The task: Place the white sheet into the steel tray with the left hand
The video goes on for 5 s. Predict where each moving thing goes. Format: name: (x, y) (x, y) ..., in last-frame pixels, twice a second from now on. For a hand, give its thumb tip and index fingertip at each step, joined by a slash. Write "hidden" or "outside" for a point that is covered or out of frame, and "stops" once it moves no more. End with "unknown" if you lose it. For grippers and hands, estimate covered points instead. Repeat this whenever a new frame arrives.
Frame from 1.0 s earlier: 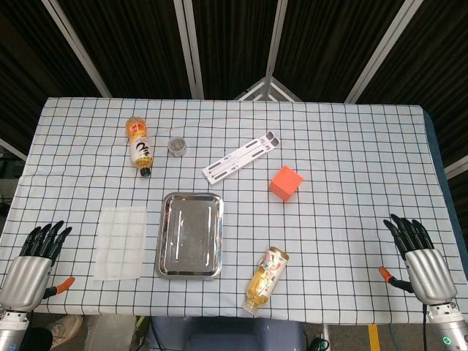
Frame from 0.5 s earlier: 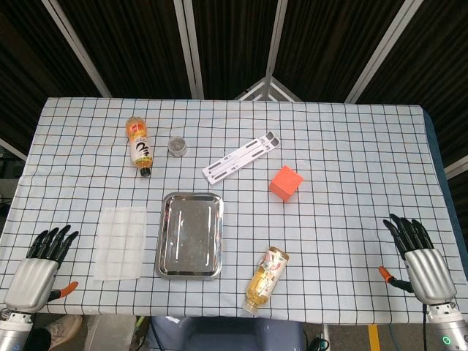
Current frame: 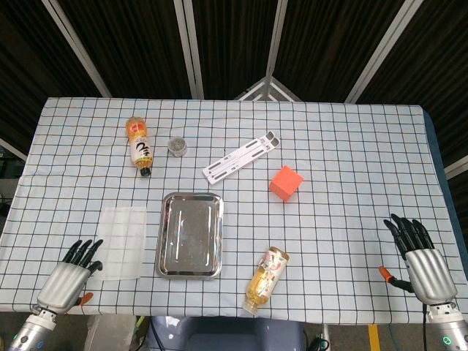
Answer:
white sheet: (121, 243) (121, 241) (123, 237) (124, 235) (130, 221) (156, 219) (169, 249) (180, 239) (193, 224) (193, 228) (190, 234)
left robot hand: (92, 294)/(100, 269) (94, 286)/(102, 267) (102, 276)/(105, 267) (103, 271)/(105, 267) (110, 242)/(110, 239) (140, 217)/(139, 215) (165, 237)/(165, 235) (174, 225)/(173, 223) (178, 222)/(178, 220) (169, 246)/(169, 244) (159, 269)/(171, 247)

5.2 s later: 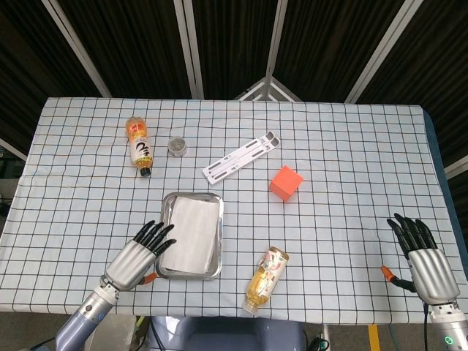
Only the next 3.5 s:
left robot hand: (156, 275)/(176, 241) (153, 271)/(177, 238) (164, 269)/(186, 247) (172, 270)/(190, 251) (173, 271)/(190, 251) (173, 274)/(191, 252) (173, 277)/(192, 253) (176, 276)/(196, 250)

